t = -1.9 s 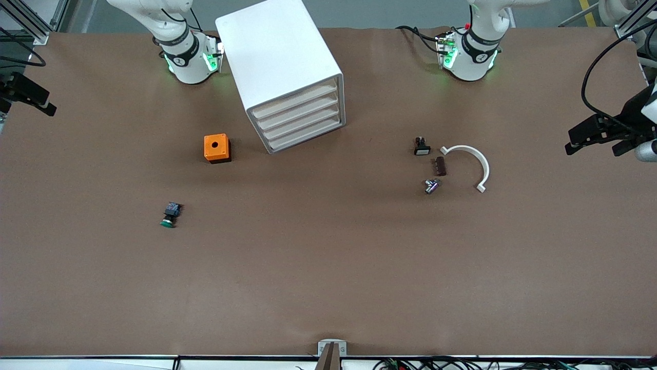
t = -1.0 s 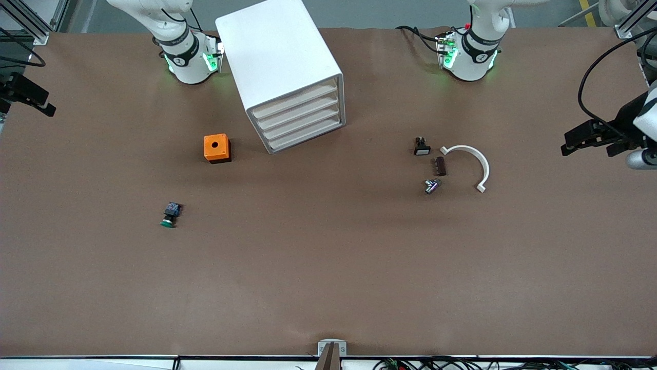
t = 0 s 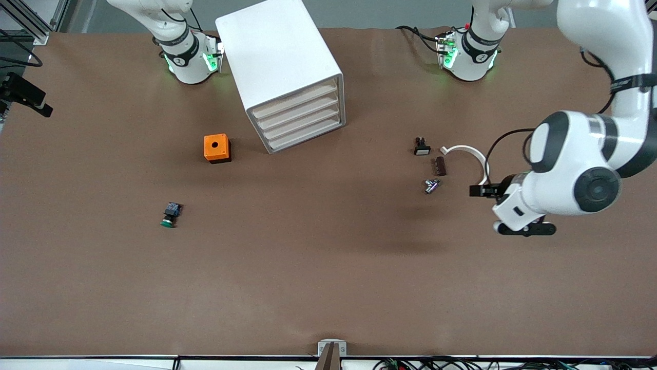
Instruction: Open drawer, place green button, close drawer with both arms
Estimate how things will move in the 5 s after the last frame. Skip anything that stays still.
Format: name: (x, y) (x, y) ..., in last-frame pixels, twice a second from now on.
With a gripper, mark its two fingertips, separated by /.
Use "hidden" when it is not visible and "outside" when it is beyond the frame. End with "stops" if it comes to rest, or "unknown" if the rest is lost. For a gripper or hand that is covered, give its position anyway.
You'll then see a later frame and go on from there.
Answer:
robot's left gripper: (473, 192)/(506, 192) (438, 197)/(468, 190) (404, 198)/(429, 182) (375, 191)/(394, 169) (351, 184)/(360, 157) (331, 160)/(334, 137) (325, 148)/(325, 129) (320, 131)/(321, 121) (319, 122)/(319, 112) (316, 114)/(317, 107) (318, 115)/(318, 111)
robot's right gripper: (7, 111)/(49, 114) (25, 136)/(64, 139) (29, 177)/(66, 181) (94, 202)/(124, 209) (126, 210)/(152, 215) (153, 213)/(177, 219) (155, 212)/(179, 217) (158, 210)/(181, 215) (160, 207)/(183, 213) (169, 208)/(179, 211) (186, 202)/(196, 208)

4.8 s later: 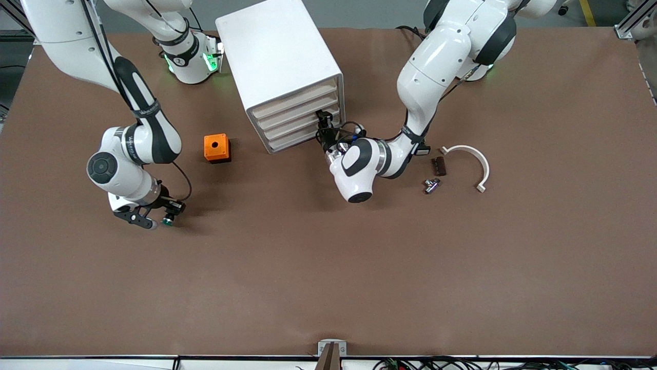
green push button: (171, 214) (191, 205) (209, 186) (239, 165) (269, 148) (290, 144) (302, 145) (306, 144) (309, 143) stops
white cabinet drawer: (293, 105) (294, 108) (296, 114) (300, 122) (302, 127) stops
robot's left gripper: (317, 113)/(317, 110) (319, 119)/(319, 115) (322, 130)/(322, 126) (325, 144)/(325, 140) (326, 156)/(326, 150) (326, 164)/(328, 151) (343, 188)/(351, 163) (360, 196)/(376, 172) (365, 218)/(384, 197) (370, 231)/(392, 214) (360, 226)/(385, 212)
robot's right gripper: (171, 206)/(181, 210) (200, 196)/(210, 203) (215, 174)/(224, 182) (248, 154)/(256, 163) (276, 137)/(283, 147) (302, 136)/(308, 146) (307, 136)/(313, 146) (313, 134)/(318, 144) (316, 130)/(321, 143) (319, 123)/(334, 145) (294, 133)/(319, 151)

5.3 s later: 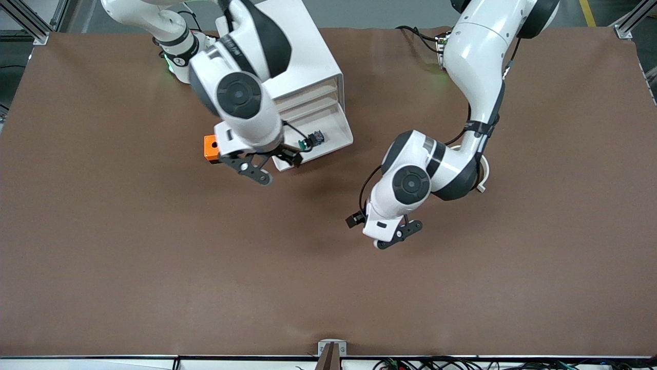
white cabinet drawer: (303, 127) (303, 127) (303, 127) (303, 127) (303, 127) (300, 122) (295, 111) (293, 106) stops
robot's left gripper: (354, 221)/(380, 208) (335, 205)/(362, 193) (320, 190)/(346, 180) (305, 174)/(331, 166) (305, 171)/(330, 163) (297, 161)/(323, 154) (286, 146)/(311, 140) (282, 141)/(308, 134) (280, 136)/(305, 128) (279, 136)/(304, 129) (281, 152)/(307, 143)
robot's right gripper: (261, 145)/(290, 161) (159, 159)/(195, 164) (65, 153)/(103, 151) (43, 158)/(83, 157) (44, 163)/(84, 161) (43, 163)/(83, 161) (40, 164)/(81, 163) (26, 164)/(69, 163) (5, 145)/(51, 144) (5, 131)/(52, 130) (12, 117)/(58, 116)

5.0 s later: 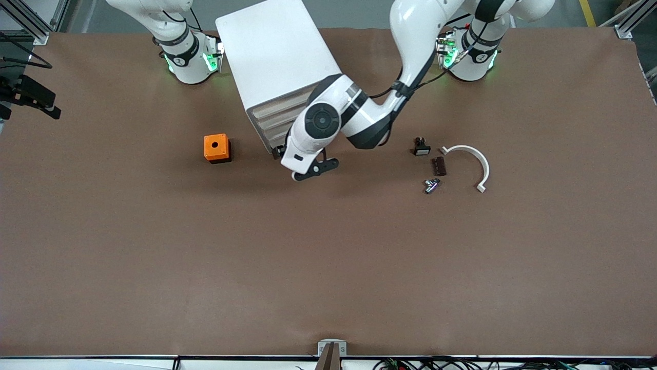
robot's left gripper: (282, 154)/(308, 145) (310, 184)/(337, 170) (348, 201)/(374, 183) (372, 214)/(395, 193) (401, 210)/(429, 194) (451, 173)/(485, 167) (482, 157)/(519, 155) (503, 152)/(538, 152) (523, 146)/(560, 146) (532, 145)/(571, 144) (540, 144)/(579, 143)
robot's right gripper: (12, 116)/(58, 115) (9, 109)/(55, 111) (18, 108)/(63, 110) (18, 109)/(63, 111) (19, 109)/(64, 111) (27, 102)/(70, 104) (24, 93)/(68, 94) (16, 96)/(60, 98) stops

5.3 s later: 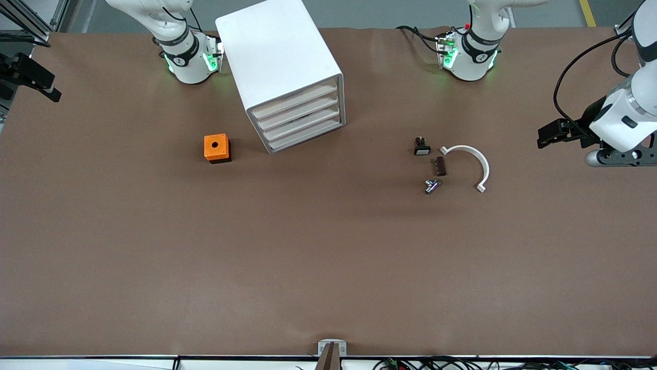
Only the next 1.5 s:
robot's left gripper: (540, 145)/(580, 144) (549, 147)/(591, 146) (559, 147)/(603, 146) (560, 148)/(603, 147)

